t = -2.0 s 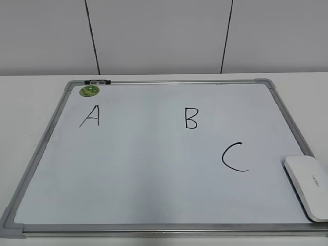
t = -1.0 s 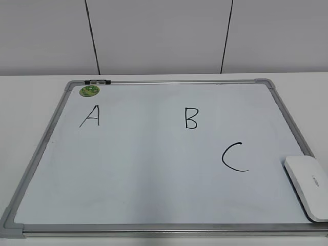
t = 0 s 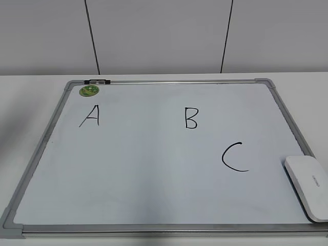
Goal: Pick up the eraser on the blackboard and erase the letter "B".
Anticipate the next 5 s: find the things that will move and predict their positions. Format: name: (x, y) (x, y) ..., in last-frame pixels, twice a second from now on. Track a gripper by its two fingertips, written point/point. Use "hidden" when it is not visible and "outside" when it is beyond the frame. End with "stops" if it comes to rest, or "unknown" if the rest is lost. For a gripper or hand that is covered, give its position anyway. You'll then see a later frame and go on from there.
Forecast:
robot's left gripper: outside/(18, 82) (36, 113)/(54, 112) (56, 118)/(68, 117) (58, 122)/(68, 121) (59, 127)/(69, 126) (65, 128)/(68, 128) stops
robot's right gripper: outside outside outside outside outside outside outside outside outside (316, 182)/outside (302, 185)/outside

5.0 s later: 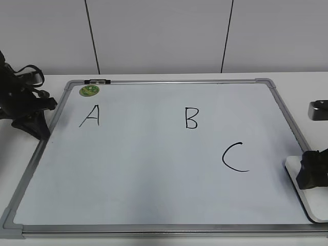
white board eraser: (311, 188) (311, 188) (311, 188) (311, 180) (294, 138) (244, 95) (216, 107) (210, 110) (181, 117) (175, 120) (204, 105)
robot's right gripper: (302, 185)/outside (299, 191)/outside (299, 192)/(327, 189) (299, 188)/(327, 185) (286, 148)/(312, 144) (231, 97)/(254, 91) (205, 107)/(224, 101) (199, 112)/(216, 107) (164, 124)/(181, 115) (162, 124)/(179, 115) (195, 112)/(212, 106)

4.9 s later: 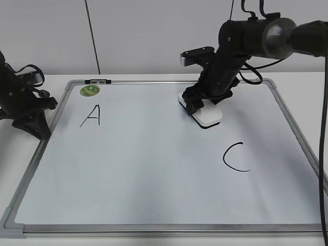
white board eraser: (200, 110) (227, 82) (292, 70) (300, 108) (288, 119) (283, 127) stops
robot's left gripper: (67, 128)/(68, 128) (67, 128)/(68, 128) (67, 128)/(68, 128) (67, 128)/(68, 127) (67, 128)/(68, 127) (67, 128)/(68, 127) (65, 116)/(74, 114) (52, 54)/(64, 52) outside outside outside
robot's right gripper: (192, 113)/(209, 106) (214, 88)/(233, 80) (273, 70)/(297, 65) (286, 106)/(311, 105) (275, 118)/(298, 117) (269, 123)/(294, 122) (268, 109)/(296, 109) (292, 74)/(323, 73) outside outside outside

